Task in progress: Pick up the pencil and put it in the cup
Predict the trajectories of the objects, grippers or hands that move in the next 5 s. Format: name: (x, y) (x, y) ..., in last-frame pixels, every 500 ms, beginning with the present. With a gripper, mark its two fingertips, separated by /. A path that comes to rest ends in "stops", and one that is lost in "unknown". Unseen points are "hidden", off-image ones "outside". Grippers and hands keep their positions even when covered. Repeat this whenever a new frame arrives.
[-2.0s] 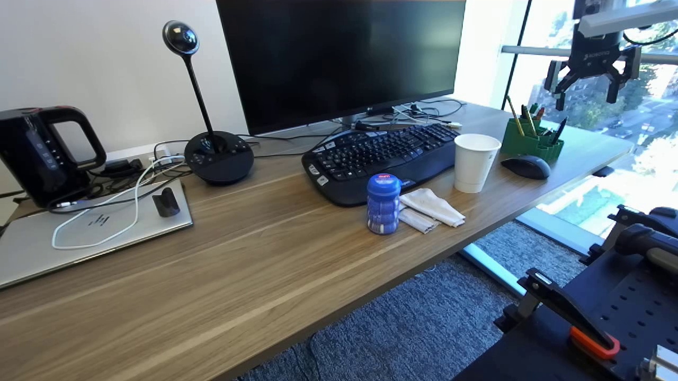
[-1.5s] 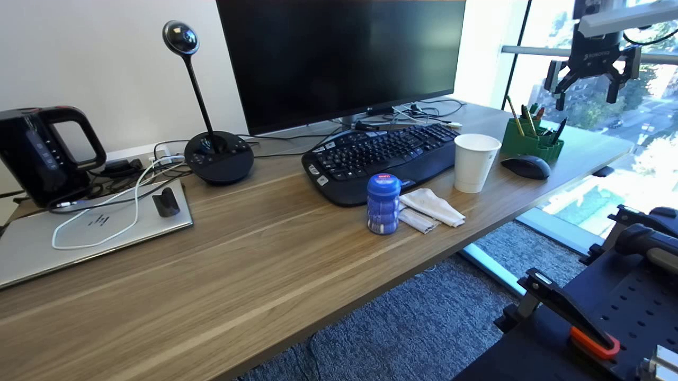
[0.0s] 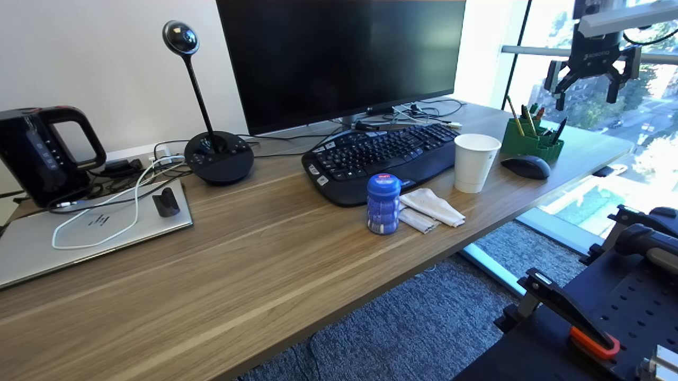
gripper: (609, 103)/(562, 110) (609, 103)/(562, 110) (609, 103)/(562, 110) (609, 105)/(562, 112) (600, 106)/(554, 114) (592, 97)/(547, 104) (583, 96)/(540, 104) (581, 96)/(539, 103) (588, 95)/(544, 102) (598, 100)/(553, 107) (603, 110)/(558, 118)

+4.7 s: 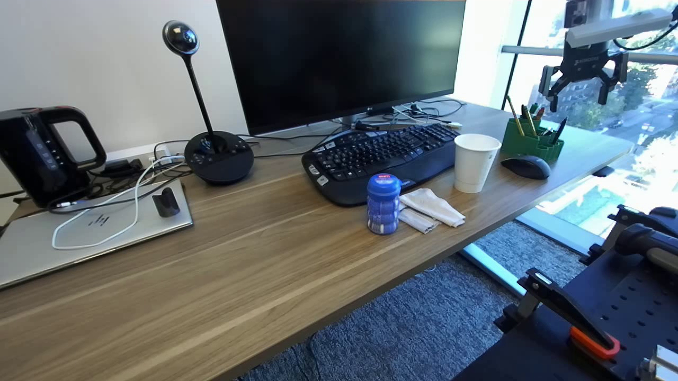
black pen: (555, 139) (555, 139) (555, 139) (556, 139) (559, 138) (560, 134) (560, 130) (561, 122) (559, 117) (559, 120) (559, 134)
gripper: (600, 104)/(555, 112) (604, 110)/(558, 118) (603, 111)/(558, 119) (586, 118)/(566, 122) (574, 120)/(570, 120) (572, 118)/(569, 119) (571, 112)/(567, 112) (570, 103)/(566, 104) (566, 96)/(563, 96) (565, 93)/(561, 93) (566, 82)/(562, 82)

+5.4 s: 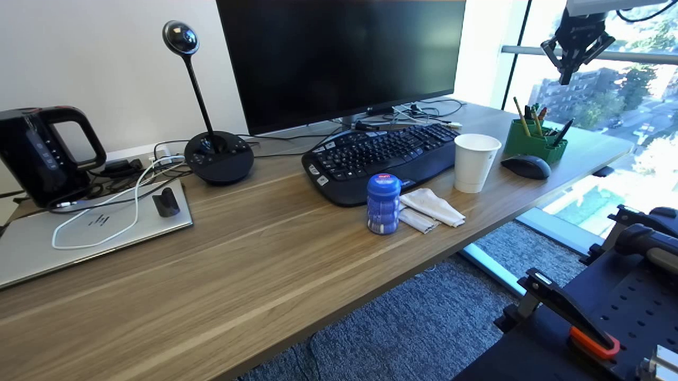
yellow pencil: (525, 126) (525, 126) (525, 126) (525, 126) (525, 126) (525, 126) (528, 126) (538, 128) (547, 130) stops
black pen: (559, 138) (559, 138) (559, 138) (559, 138) (559, 138) (559, 138) (562, 138) (570, 138) (577, 139) stops
gripper: (565, 84)/(562, 84) (579, 86)/(555, 89) (600, 88)/(554, 93) (604, 95)/(558, 100) (606, 103)/(559, 109) (606, 113)/(561, 122) (595, 121)/(568, 127) (582, 123)/(578, 124) (581, 122)/(578, 123) (592, 117)/(565, 122) (596, 105)/(551, 114)

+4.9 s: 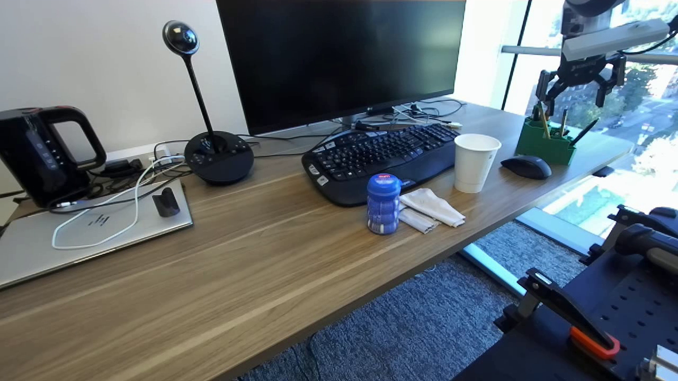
gripper: (597, 106)/(552, 115) (593, 103)/(549, 111) (586, 103)/(542, 112) (583, 104)/(539, 112) (579, 105)/(536, 114) (567, 107)/(525, 115) (560, 103)/(518, 111) (559, 108)/(522, 116) (550, 112)/(531, 116) (560, 107)/(523, 114) (564, 102)/(523, 110)

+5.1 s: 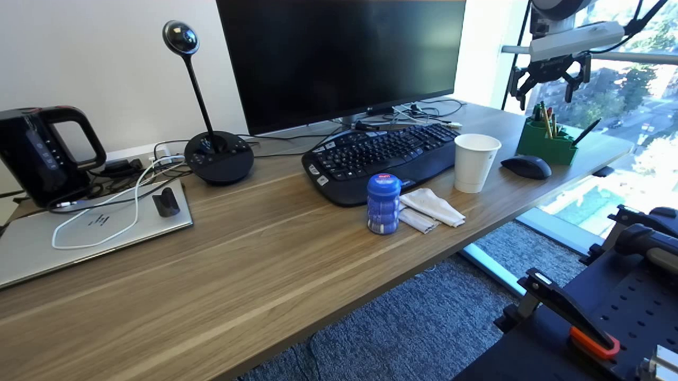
yellow pencil: (550, 130) (550, 130) (550, 130) (552, 130) (555, 130) (557, 130) (557, 130) (557, 125) (558, 116) (559, 108) (557, 96)
gripper: (565, 101)/(524, 109) (579, 95)/(535, 103) (587, 100)/(542, 107) (588, 100)/(542, 108) (575, 107)/(552, 111) (570, 108)/(556, 111) (565, 109)/(561, 109) (564, 107)/(560, 107) (568, 92)/(563, 92) (572, 82)/(568, 83) (572, 70)/(567, 71)

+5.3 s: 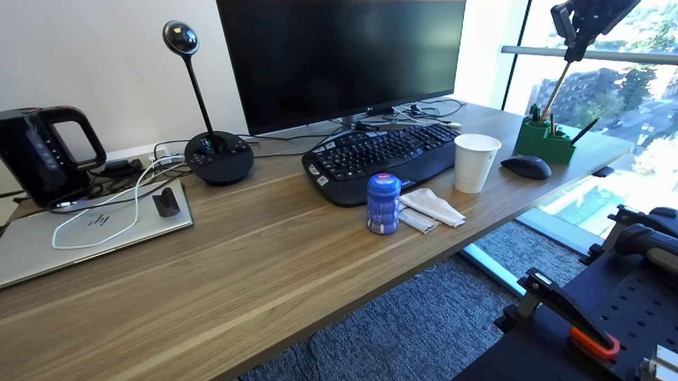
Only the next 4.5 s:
yellow pencil: (556, 89) (545, 85) (529, 89) (523, 89) (510, 98) (508, 98) (506, 105) (485, 155) stops
gripper: (574, 61)/(570, 62) (561, 56)/(557, 56) (555, 57)/(551, 57) (551, 54)/(547, 55) (537, 65)/(533, 65) (535, 66)/(531, 66) (535, 66)/(530, 66) (545, 63)/(519, 63) (556, 53)/(514, 52) (564, 52)/(521, 52)

